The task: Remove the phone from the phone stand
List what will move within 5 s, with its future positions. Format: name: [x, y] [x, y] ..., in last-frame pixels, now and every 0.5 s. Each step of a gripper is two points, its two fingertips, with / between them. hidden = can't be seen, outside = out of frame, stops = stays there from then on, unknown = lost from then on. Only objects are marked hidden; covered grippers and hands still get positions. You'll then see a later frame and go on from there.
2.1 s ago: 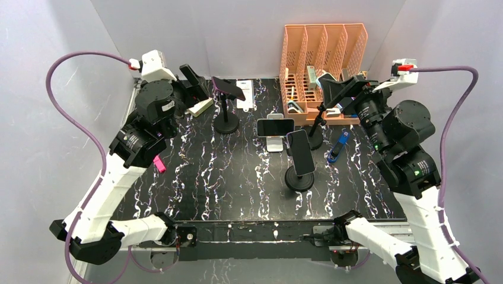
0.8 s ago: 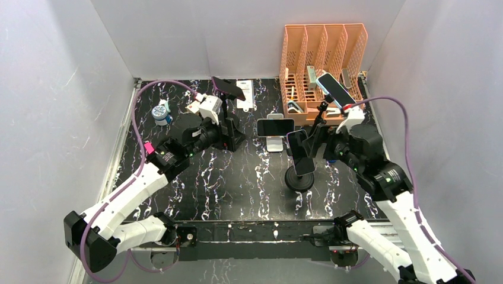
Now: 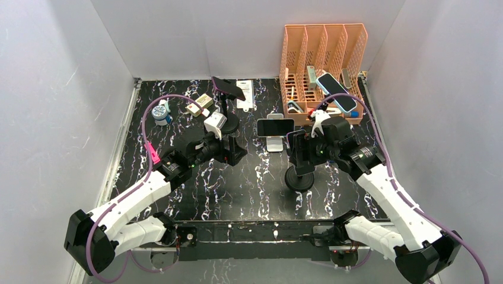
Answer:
black phone: [301, 152] [301, 152] [298, 153] [294, 155] [281, 154] [269, 153] stops
black round-base phone stand: [299, 169] [299, 169] [296, 171] [292, 173] [281, 172] [271, 171] stops
robot's left gripper: [231, 143]/[247, 151] [232, 143]/[247, 151] [231, 143]/[247, 151] [230, 142]/[246, 150] [223, 138]/[241, 144] [214, 135]/[232, 140] [214, 136]/[232, 140] [225, 135]/[241, 139] [249, 139]/[256, 139] [256, 140]/[258, 140] [257, 141]/[258, 141]
robot's right gripper: [290, 159]/[311, 154] [289, 161]/[311, 156] [290, 162]/[310, 157] [290, 163]/[308, 158] [276, 165]/[293, 157] [260, 164]/[276, 155] [258, 166]/[276, 156] [260, 165]/[281, 154] [273, 165]/[294, 157] [268, 170]/[288, 161] [267, 170]/[287, 160]

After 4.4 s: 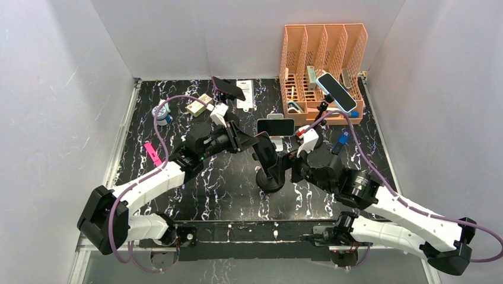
robot's left gripper: [256, 140]/[258, 140] [257, 141]/[258, 141] [257, 141]/[258, 141] [257, 141]/[258, 141] [257, 141]/[258, 141] [257, 141]/[258, 141] [257, 141]/[258, 141] [247, 145]/[257, 145] [253, 155]/[260, 154] [260, 158]/[265, 158] [262, 159]/[265, 159]
robot's right gripper: [269, 169]/[288, 160] [267, 170]/[286, 161] [262, 167]/[282, 157] [261, 166]/[281, 155] [259, 163]/[278, 152] [259, 165]/[278, 154] stops

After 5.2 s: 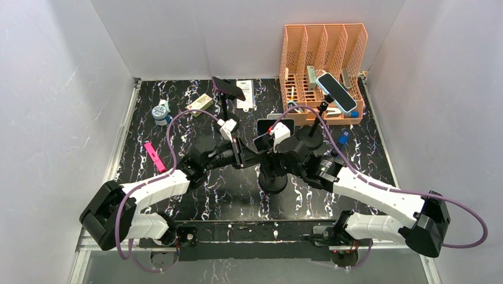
black phone: [268, 155] [268, 155] [268, 155] [268, 155] [268, 155] [268, 155] [268, 155] [268, 155] [269, 155] [274, 153] [282, 150]
black round-base phone stand: [271, 172] [271, 172] [271, 172] [271, 172] [271, 172] [271, 172] [271, 172] [271, 172] [271, 172] [275, 170] [282, 167]
robot's right gripper: [260, 168]/[278, 158] [266, 166]/[285, 156] [262, 170]/[281, 158] [260, 167]/[278, 155] [261, 166]/[277, 156] [261, 166]/[277, 156] [262, 166]/[278, 157] [262, 166]/[278, 157] [263, 166]/[278, 158] [263, 167]/[279, 159] [273, 160]/[290, 155]

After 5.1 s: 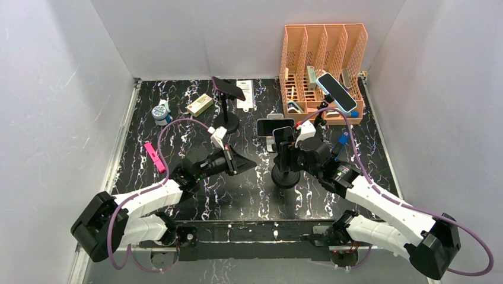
black phone: [284, 149] [279, 152] [275, 154] [273, 155] stops
black round-base phone stand: [285, 166] [281, 169] [277, 171] stops
robot's left gripper: [256, 164]/[257, 164] [257, 159]/[264, 160] [261, 154]/[269, 155] [263, 152]/[268, 152] [265, 151]/[266, 151] [266, 151]/[267, 151] [266, 151]/[267, 151] [266, 151]/[267, 151] [263, 152]/[270, 151] [262, 161]/[268, 160] [263, 162]/[267, 162]
robot's right gripper: [275, 159]/[292, 155] [272, 163]/[288, 157] [266, 169]/[281, 161] [265, 170]/[279, 161] [264, 170]/[279, 161] [263, 171]/[280, 160] [264, 167]/[282, 155] [265, 171]/[281, 158] stops

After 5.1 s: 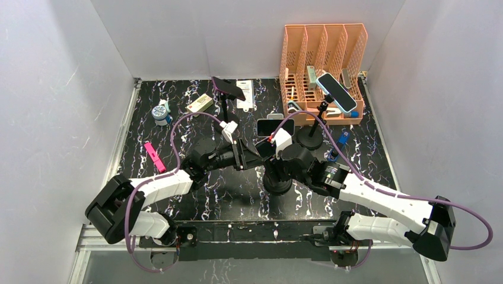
black phone: [272, 157] [273, 157] [272, 158] [269, 160] [269, 160] [269, 161] [272, 159] [271, 161] [267, 159] [270, 154] [267, 142]
robot's left gripper: [264, 162]/[267, 162] [266, 161]/[267, 161] [263, 162]/[265, 162] [259, 163]/[261, 162] [258, 163]/[259, 163] [256, 163]/[258, 163] [260, 160]/[261, 159] [264, 157]/[265, 157] [263, 158]/[266, 158] [257, 160]/[265, 160] [230, 140]/[242, 141]
robot's right gripper: [266, 172]/[281, 161] [267, 171]/[283, 161] [266, 172]/[283, 163] [263, 173]/[279, 166] [263, 173]/[279, 166] [263, 171]/[278, 166] [264, 172]/[279, 165] [265, 176]/[278, 169] [260, 175]/[272, 165] [263, 171]/[275, 161] [262, 159]/[276, 147]

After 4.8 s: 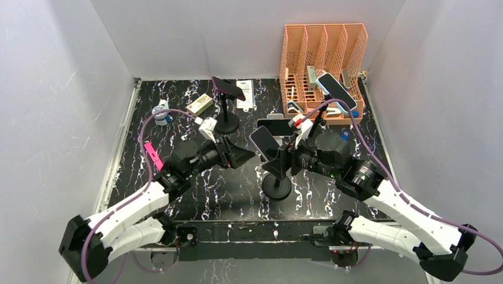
black phone: [269, 147] [263, 136] [255, 127] [248, 120] [248, 121] [244, 128] [236, 147] [228, 166] [228, 176] [230, 181] [230, 184]
robot's left gripper: [243, 151]/[254, 152] [224, 126]/[237, 128] [239, 127]/[248, 127] [244, 124]/[249, 122] [247, 122]/[248, 121] [242, 124]/[244, 124] [222, 135]/[224, 134] [219, 163]/[222, 163] [231, 174]/[233, 174] [230, 178]/[232, 178] [230, 180]/[232, 180]
robot's right gripper: [263, 165]/[276, 153] [257, 151]/[271, 139] [245, 140]/[261, 128] [242, 138]/[258, 126] [241, 138]/[258, 125] [237, 144]/[256, 128] [255, 144]/[273, 127] [271, 162]/[289, 148] [278, 166]/[296, 154] [279, 168]/[297, 157] [275, 169]/[293, 158]

